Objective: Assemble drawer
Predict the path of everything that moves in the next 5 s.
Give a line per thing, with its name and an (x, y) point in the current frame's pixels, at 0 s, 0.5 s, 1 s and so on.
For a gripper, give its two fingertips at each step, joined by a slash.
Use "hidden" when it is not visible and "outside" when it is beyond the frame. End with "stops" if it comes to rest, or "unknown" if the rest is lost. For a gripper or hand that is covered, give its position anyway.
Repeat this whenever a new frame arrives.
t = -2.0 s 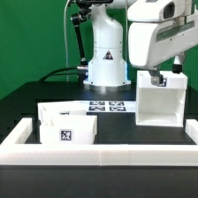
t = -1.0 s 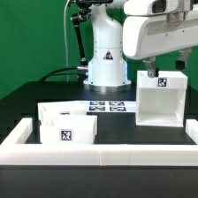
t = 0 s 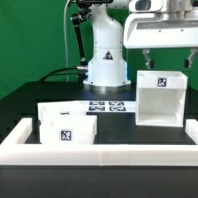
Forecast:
white drawer housing: (161, 99) (161, 99) (161, 99) (154, 99) (143, 101) (137, 107) (144, 114) (146, 113) (150, 112) (155, 112) (165, 114)
gripper: (154, 68)/(184, 67) (168, 71)/(196, 71) (169, 79)/(191, 79) (175, 82)/(178, 82) (161, 83)/(162, 83) (161, 89)/(163, 89) (169, 94)/(171, 94) (171, 93)/(173, 93) (175, 94)/(177, 94) (173, 94)/(174, 94) (175, 97)/(176, 97)

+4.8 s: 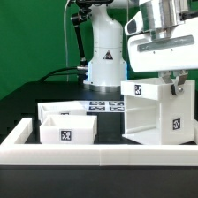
white drawer housing: (159, 113) (173, 117) (178, 120) (180, 121) stops
gripper: (174, 94)/(176, 94) (178, 99)/(179, 100) (186, 105)/(187, 105) (186, 104)/(188, 105) (179, 95)/(196, 97) (172, 79)/(196, 79) (161, 77)/(196, 75) (155, 80)/(193, 76) (102, 86)/(136, 82) (95, 89)/(129, 85) (80, 106)/(113, 104)

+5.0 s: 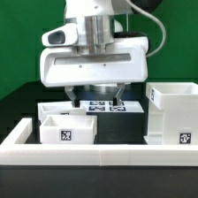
white drawer with knob: (68, 132) (68, 132) (68, 132) (68, 132) (67, 132) (66, 132) (65, 132) (70, 131) (76, 130) (82, 130) (90, 131)
gripper: (80, 106)/(113, 104) (79, 109)/(111, 107) (75, 123)/(106, 122) (72, 133)/(103, 132) (76, 133)/(102, 133) (87, 133)/(90, 133) (88, 133)/(90, 133) (90, 129)/(92, 129) (90, 128)/(92, 128) (91, 127)/(92, 127) (91, 127)/(92, 127)

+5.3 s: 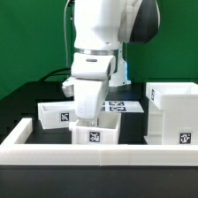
white drawer with knob: (96, 131) (112, 132) (121, 133) (127, 134) (130, 137) (131, 138) (131, 138) (133, 137) (135, 137) stops
gripper: (93, 126)/(93, 125) (99, 127)/(99, 126) (112, 130)/(112, 129) (113, 131)/(113, 130) (118, 134)/(118, 133) (120, 134)/(119, 133) (120, 134)/(120, 133) (119, 134)/(119, 134) (124, 132)/(124, 131) stops

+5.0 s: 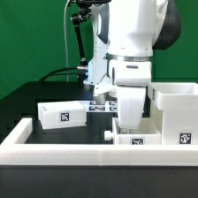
white drawer with knob: (136, 137) (142, 137) (143, 137) (143, 137) (143, 137) (143, 137) (143, 137) (143, 137) (143, 137) (148, 137) (153, 136)
gripper: (124, 133)/(124, 133) (129, 133)/(129, 132) (130, 133)/(130, 132) (130, 128)/(128, 121) (118, 117)/(116, 107) (104, 123)/(103, 111) (105, 138)/(102, 125) (108, 140)/(106, 127) (114, 140)/(113, 127) (121, 140)/(119, 126) (126, 141)/(124, 127)

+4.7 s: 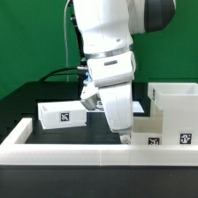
white drawer with knob: (152, 136) (154, 136) (163, 136) (174, 137) stops
gripper: (125, 140)/(123, 126) (128, 142)/(126, 127) (134, 141)/(129, 127) (150, 141)/(143, 128) (120, 135)/(118, 123) (95, 118)/(98, 108) (87, 113)/(92, 104) (84, 113)/(97, 104) (71, 101)/(94, 97) (70, 101)/(95, 98) (67, 106)/(91, 103)

